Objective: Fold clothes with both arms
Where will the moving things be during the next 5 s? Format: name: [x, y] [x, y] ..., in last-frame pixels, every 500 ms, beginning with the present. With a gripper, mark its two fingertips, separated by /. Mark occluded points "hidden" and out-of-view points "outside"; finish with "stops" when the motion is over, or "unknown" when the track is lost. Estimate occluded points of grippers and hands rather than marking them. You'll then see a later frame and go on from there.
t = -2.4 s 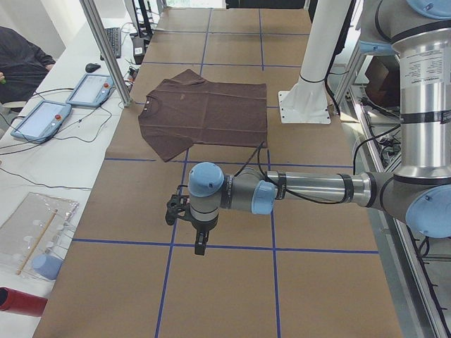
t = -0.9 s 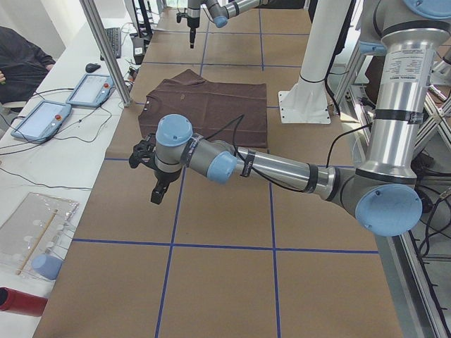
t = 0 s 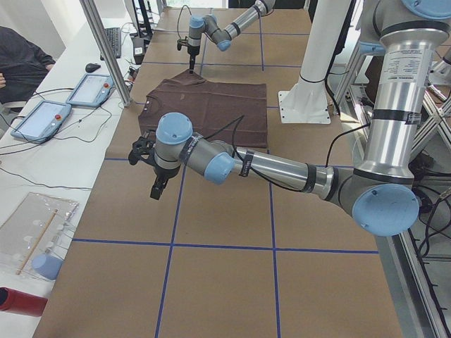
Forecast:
robot's left gripper: [157, 195]/[168, 174] [158, 197]/[168, 175] [158, 197]/[168, 176] [158, 196]/[168, 175] [157, 195]/[168, 174] [157, 195]/[167, 173] [154, 187]/[164, 166] [160, 163]/[165, 145] [169, 161]/[168, 144] [166, 161]/[166, 146] [166, 163]/[166, 149]
robot's right gripper: [192, 74]/[193, 66] [191, 74]/[192, 68] [190, 74]/[191, 71] [187, 73]/[187, 73] [180, 77]/[180, 77] [179, 90]/[179, 90] [180, 91]/[180, 86] [188, 74]/[189, 67] [196, 66]/[197, 59] stops

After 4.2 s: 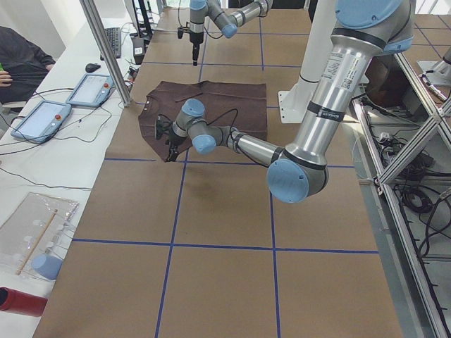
robot's left gripper: [168, 161]/[167, 145] [165, 163]/[166, 148] [167, 163]/[167, 150] [167, 162]/[167, 153] [167, 155]/[167, 155] [163, 130]/[163, 130] [164, 115]/[164, 115] [171, 114]/[170, 108] [182, 112]/[182, 99] [202, 112]/[203, 98] [209, 114]/[210, 99]
robot's right gripper: [196, 66]/[197, 59] [196, 67]/[197, 60] [196, 67]/[197, 60] [196, 67]/[197, 60] [196, 67]/[197, 60] [196, 67]/[197, 60] [196, 66]/[197, 60] [196, 67]/[197, 60] [201, 69]/[202, 62] [229, 79]/[231, 72] [256, 87]/[258, 80]

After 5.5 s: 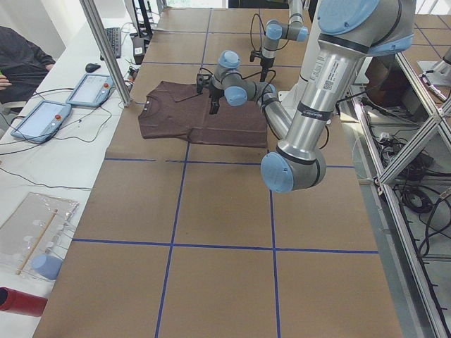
robot's left gripper: [211, 114]/[211, 99] [211, 114]/[211, 99] [211, 114]/[211, 99] [211, 114]/[211, 99] [211, 114]/[212, 99] [211, 114]/[212, 99] [211, 114]/[212, 99] [211, 114]/[212, 99] [226, 120]/[225, 106] [256, 133]/[250, 119] [264, 144]/[257, 132]

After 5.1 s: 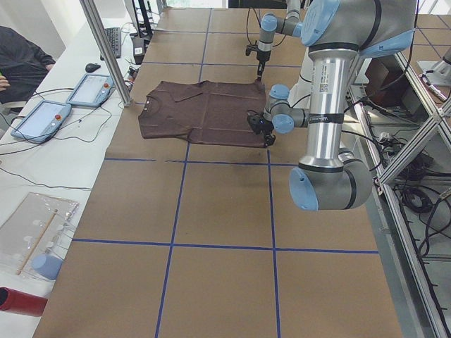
dark brown T-shirt: [204, 113] [204, 113] [204, 113] [204, 113] [204, 113] [209, 112] [215, 111] [218, 110] [221, 109] [213, 109] [204, 109]
robot's left gripper: [264, 146]/[258, 135] [266, 151]/[259, 139] [266, 150]/[260, 140] [263, 148]/[262, 145] [263, 144]/[262, 144] [265, 139]/[265, 138] [279, 129]/[279, 128] [286, 120]/[286, 120] [274, 113]/[274, 113] [238, 111]/[238, 111] [208, 116]/[208, 115]
robot's right gripper: [260, 81]/[260, 80] [259, 80]/[259, 80] [259, 80]/[259, 79] [259, 80]/[259, 79] [258, 79]/[258, 79] [258, 76]/[258, 76] [269, 68]/[269, 68] [279, 63]/[279, 63] [264, 61]/[264, 61] [229, 59]/[229, 59] [203, 58]/[203, 58]

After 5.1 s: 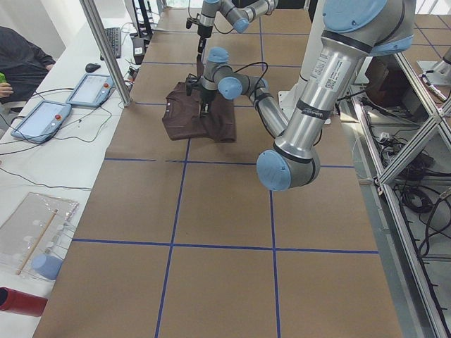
robot's left gripper: [201, 118]/[201, 118] [186, 127]/[186, 127] [181, 127]/[181, 127] [177, 130]/[177, 130] [175, 130]/[175, 130] [174, 129]/[174, 129] [173, 131]/[174, 122] [174, 130]/[175, 116] stops
robot's right gripper: [199, 59]/[199, 59] [188, 62]/[188, 62] [180, 67]/[180, 66] [177, 70]/[177, 69] [175, 69]/[175, 69] [176, 71]/[176, 70] [180, 73]/[183, 68] [204, 73]/[207, 68] [220, 81]/[222, 75] [220, 83]/[222, 77] [220, 83]/[221, 79]

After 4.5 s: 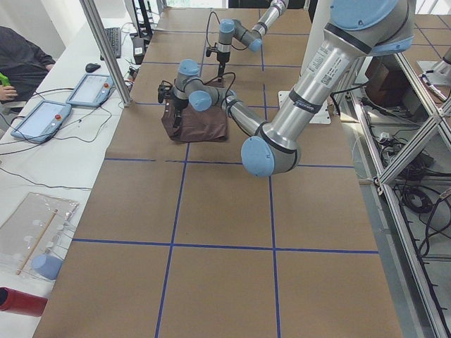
dark brown T-shirt: [195, 111] [196, 111] [198, 109] [217, 99] [236, 89] [241, 87] [239, 88] [239, 88] [239, 88] [239, 88] [235, 90]
robot's left gripper: [175, 127]/[176, 114] [176, 129]/[177, 115] [176, 129]/[177, 115] [175, 126]/[175, 112] [175, 124]/[175, 110] [184, 119]/[184, 105] [236, 115]/[230, 103] [255, 119]/[248, 109] [254, 120]/[248, 111] [249, 117]/[248, 115] [241, 116]/[241, 116]
robot's right gripper: [220, 82]/[222, 77] [220, 83]/[221, 79] [221, 81]/[221, 80] [240, 74]/[240, 74] [272, 67]/[272, 67] [280, 70]/[279, 67] [263, 65]/[262, 61] [254, 64]/[254, 60] stops

